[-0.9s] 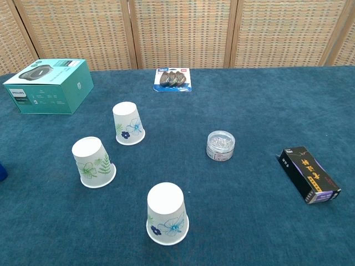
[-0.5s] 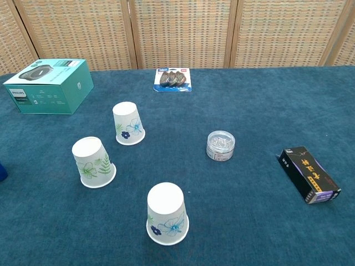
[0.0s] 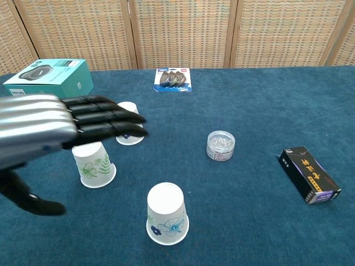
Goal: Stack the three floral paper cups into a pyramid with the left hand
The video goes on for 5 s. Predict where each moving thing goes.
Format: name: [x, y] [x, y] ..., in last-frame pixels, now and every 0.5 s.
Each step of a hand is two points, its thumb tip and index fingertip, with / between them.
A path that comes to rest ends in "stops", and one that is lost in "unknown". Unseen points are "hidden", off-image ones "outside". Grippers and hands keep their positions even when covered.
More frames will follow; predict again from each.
blue floral paper cup: [167, 214] [167, 214] [157, 209] [140, 173] [133, 163] [132, 160] [135, 161] stops
blue floral paper cup: [128, 124] [128, 124] [128, 124] [128, 124] [128, 124] [128, 124] [128, 124] [128, 124] [128, 124] [128, 122] [122, 108]
left robot hand: [64, 209]/[148, 134] [133, 217]/[209, 159] [140, 215]/[169, 189] [126, 179]/[147, 153] [121, 168]/[138, 144] [119, 166]/[147, 125] [122, 155]/[164, 93] [114, 97]/[139, 37] [117, 126]/[135, 90] [122, 126]/[132, 103] [117, 111]/[126, 88]

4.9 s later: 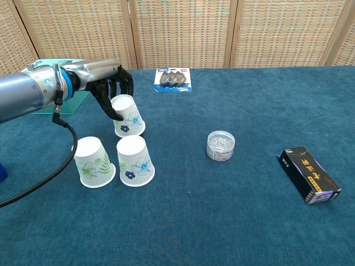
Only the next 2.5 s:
blue floral paper cup: [127, 116] [104, 75] [100, 105] [99, 127] [101, 129] [101, 130]
left robot hand: [123, 119]/[130, 98] [94, 78]/[108, 49] [90, 108]/[106, 81] [88, 130]/[106, 104] [85, 128]/[122, 79] [30, 86]/[63, 15]

